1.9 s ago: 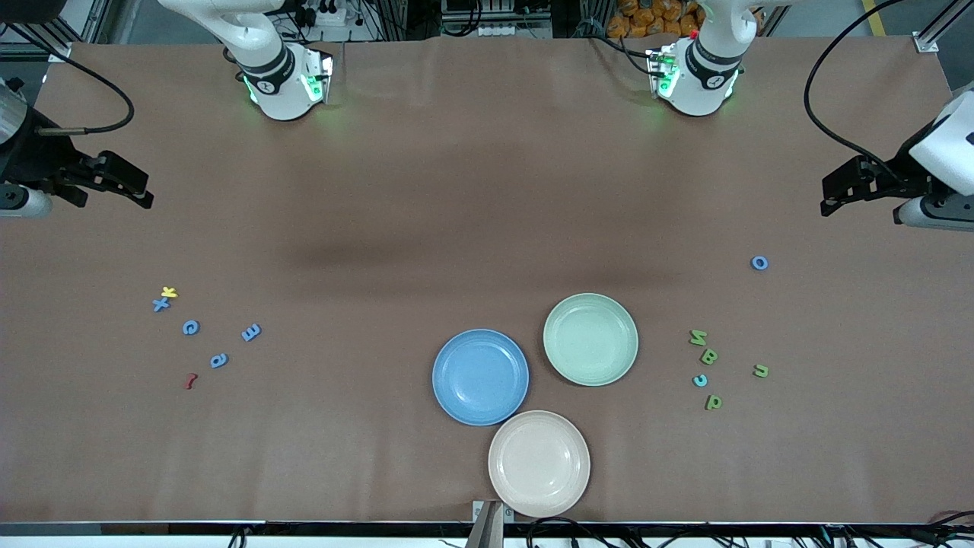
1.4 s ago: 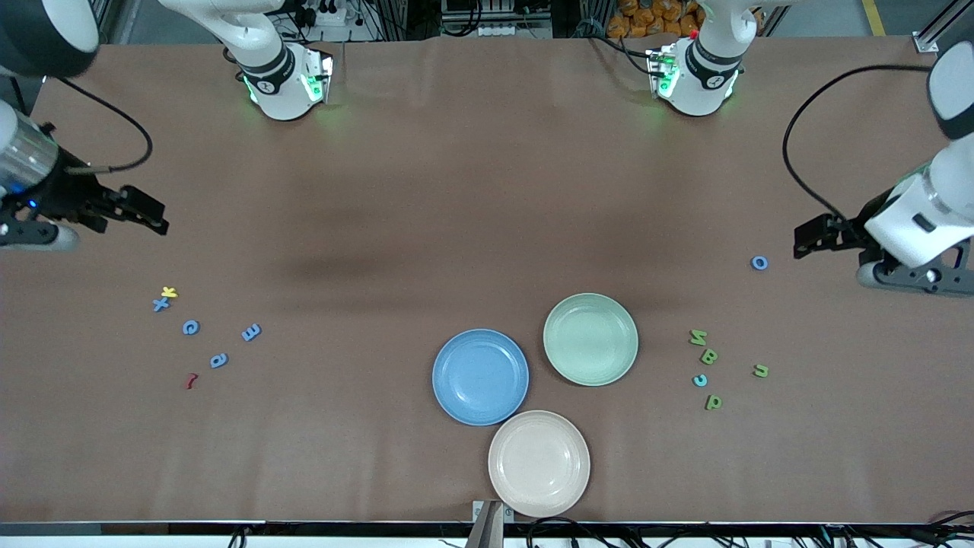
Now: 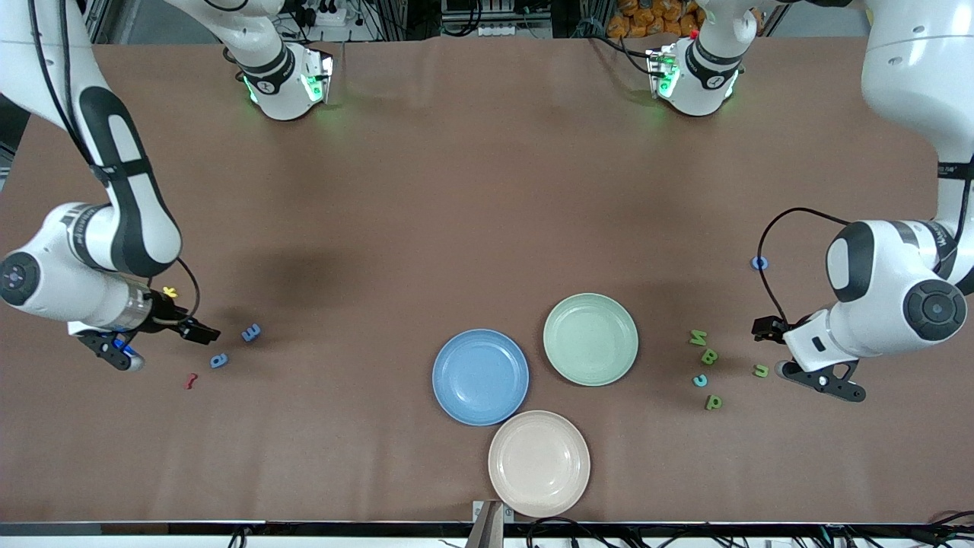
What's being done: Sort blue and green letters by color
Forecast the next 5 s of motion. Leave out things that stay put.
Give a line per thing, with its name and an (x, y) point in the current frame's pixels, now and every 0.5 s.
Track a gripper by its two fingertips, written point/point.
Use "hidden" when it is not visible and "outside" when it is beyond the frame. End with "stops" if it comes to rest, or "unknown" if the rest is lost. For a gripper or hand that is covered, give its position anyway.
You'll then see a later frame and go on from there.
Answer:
blue letter E: (251, 332) (251, 332) (251, 332) (251, 332) (251, 332) (254, 334) (257, 337) (271, 345) (298, 353) (353, 364) (400, 380)
small green letter: (761, 370) (761, 370) (761, 370) (761, 370) (761, 370) hidden hidden hidden hidden (606, 333) (606, 333)
robot's left gripper: (758, 338)/(804, 354) (749, 354)/(792, 368) (744, 363)/(785, 376) (746, 368)/(781, 379) (754, 372)/(766, 376) (754, 375)/(767, 379) (725, 363)/(738, 366) (633, 342)/(646, 342) (601, 329)/(621, 329) (605, 335)/(648, 334) (657, 342)/(700, 347)
robot's right gripper: (186, 314)/(216, 335) (226, 320)/(252, 345) (232, 323)/(257, 348) (237, 324)/(262, 349) (243, 325)/(268, 349) (252, 335)/(262, 344) (253, 335)/(262, 344) (262, 344)/(271, 353) (292, 349)/(301, 359) (351, 357)/(358, 369) (393, 380)/(399, 393)

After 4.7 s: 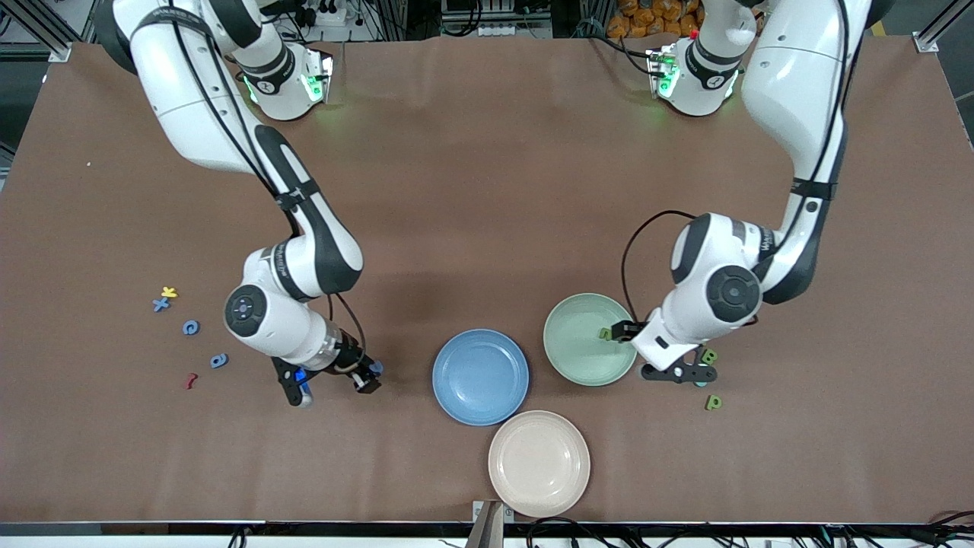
blue letter E: (374, 368) (415, 384) (458, 385) (477, 382) stops
green letter N: hidden hidden (697, 338) (697, 338) (697, 338) (697, 338) (697, 338) (696, 338) (669, 332) hidden hidden
robot's left gripper: (622, 339)/(666, 341) (665, 339)/(708, 346) (679, 332)/(720, 342) (678, 328)/(718, 337) (685, 328)/(724, 338) (684, 330)/(714, 338) (693, 335)/(708, 339) (697, 337)/(712, 342) (668, 335)/(684, 338) (603, 321)/(618, 323) (578, 314)/(600, 315)
robot's right gripper: (372, 366)/(378, 378) (408, 386)/(413, 399) (459, 376)/(463, 391) (449, 364)/(465, 394) (382, 370)/(408, 398) (321, 358)/(354, 379) (267, 339)/(305, 347) (208, 352)/(248, 339) (194, 367)/(234, 347) (187, 374)/(227, 356) (208, 370)/(245, 350)

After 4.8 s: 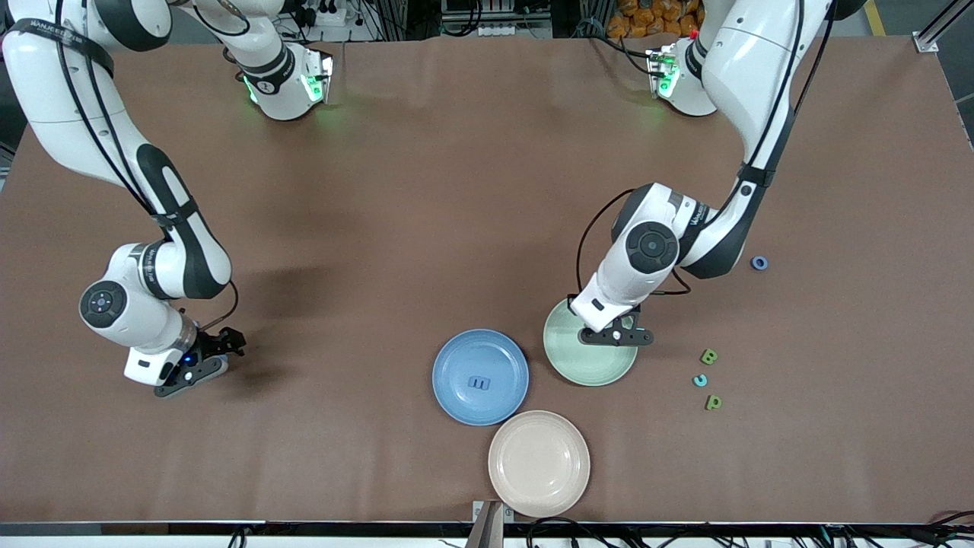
small blue letter: hidden (219, 361) (219, 361) (219, 361) (219, 361) hidden hidden hidden hidden (425, 381) (448, 387)
robot's left gripper: (584, 316)/(600, 317) (579, 318)/(617, 320) (620, 332)/(663, 340) (681, 335)/(720, 359) (702, 340)/(736, 369) (693, 342)/(725, 371) (693, 347)/(724, 373) (706, 357)/(716, 365) (707, 359)/(718, 367) (658, 345)/(670, 350) (608, 328)/(621, 331)
robot's right gripper: (199, 372)/(237, 353) (201, 372)/(238, 351) (204, 372)/(241, 351) (204, 369)/(240, 349) (206, 370)/(235, 354) (213, 368)/(227, 360) (222, 371)/(238, 364) (282, 373)/(297, 369) (354, 367)/(369, 368) (403, 378)/(417, 383) (438, 383)/(448, 392)

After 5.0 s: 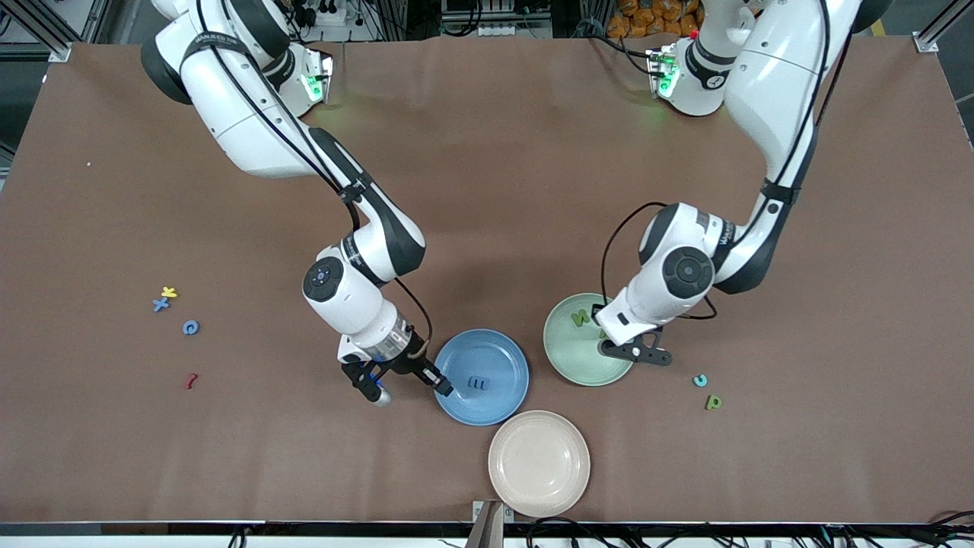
robot's left gripper: (604, 327)/(616, 329) (589, 325)/(625, 330) (642, 342)/(684, 354) (673, 357)/(716, 371) (701, 379)/(745, 393) (709, 387)/(752, 401) (701, 388)/(742, 401) (698, 389)/(740, 403) (697, 389)/(738, 402) (706, 394)/(748, 407) (707, 395)/(749, 408)
robot's right gripper: (438, 382)/(449, 392) (423, 376)/(448, 399) (367, 378)/(398, 392) (331, 351)/(366, 358) (301, 322)/(337, 324) (248, 322)/(287, 319) (186, 328)/(226, 317) (164, 330)/(205, 318) (164, 336)/(204, 326) (168, 333)/(207, 326) (172, 331)/(209, 324)

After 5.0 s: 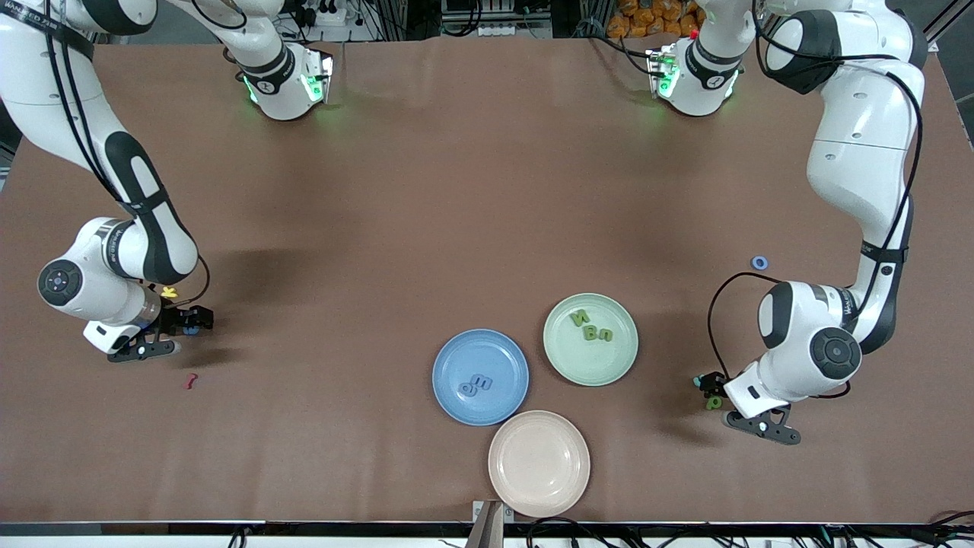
rounded blue letter: (190, 327) (190, 327) (214, 338) (236, 347) hidden hidden hidden (477, 385) stops
robot's left gripper: (707, 395)/(749, 408) (710, 397)/(752, 409) (709, 398)/(751, 410) (705, 399)/(746, 411) (704, 400)/(743, 411) (704, 402)/(734, 412) (701, 403)/(728, 412) (702, 405)/(726, 412) stops
robot's right gripper: (173, 331)/(209, 324) (186, 329)/(200, 326) (211, 334)/(224, 332) (247, 348)/(261, 348) (311, 354)/(324, 358) (398, 359)/(408, 367) (448, 371)/(456, 380) (459, 360)/(476, 381) (404, 368)/(429, 386) (341, 360)/(371, 372) (290, 339)/(324, 344)

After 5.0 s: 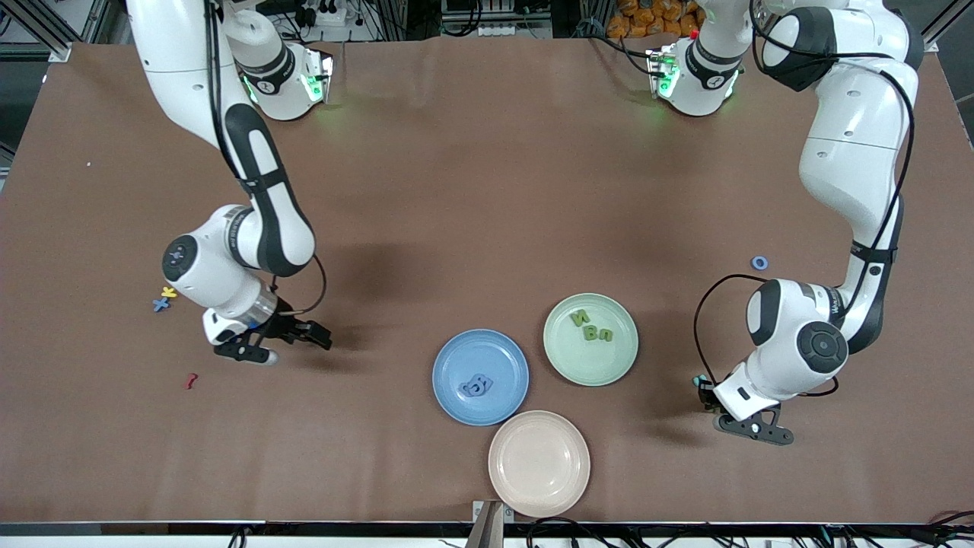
green letter P: (712, 402) hidden hidden hidden hidden (574, 349) stops
robot's left gripper: (707, 406)/(720, 409) (704, 395)/(717, 397) (637, 367)/(650, 367) (585, 343)/(599, 341) (575, 345)/(616, 339) (615, 359)/(659, 356) (682, 367)/(730, 368) (790, 343)/(844, 347) (821, 299)/(881, 303) (802, 252)/(866, 255) (825, 212)/(895, 213)
robot's right gripper: (295, 340)/(329, 345) (208, 333)/(247, 332) (138, 319)/(179, 310) (142, 314)/(181, 302) (136, 310)/(175, 297) (139, 308)/(177, 294) (148, 310)/(182, 295) (142, 313)/(178, 298) (146, 313)/(176, 301) (154, 311)/(168, 305) (166, 323)/(180, 317)

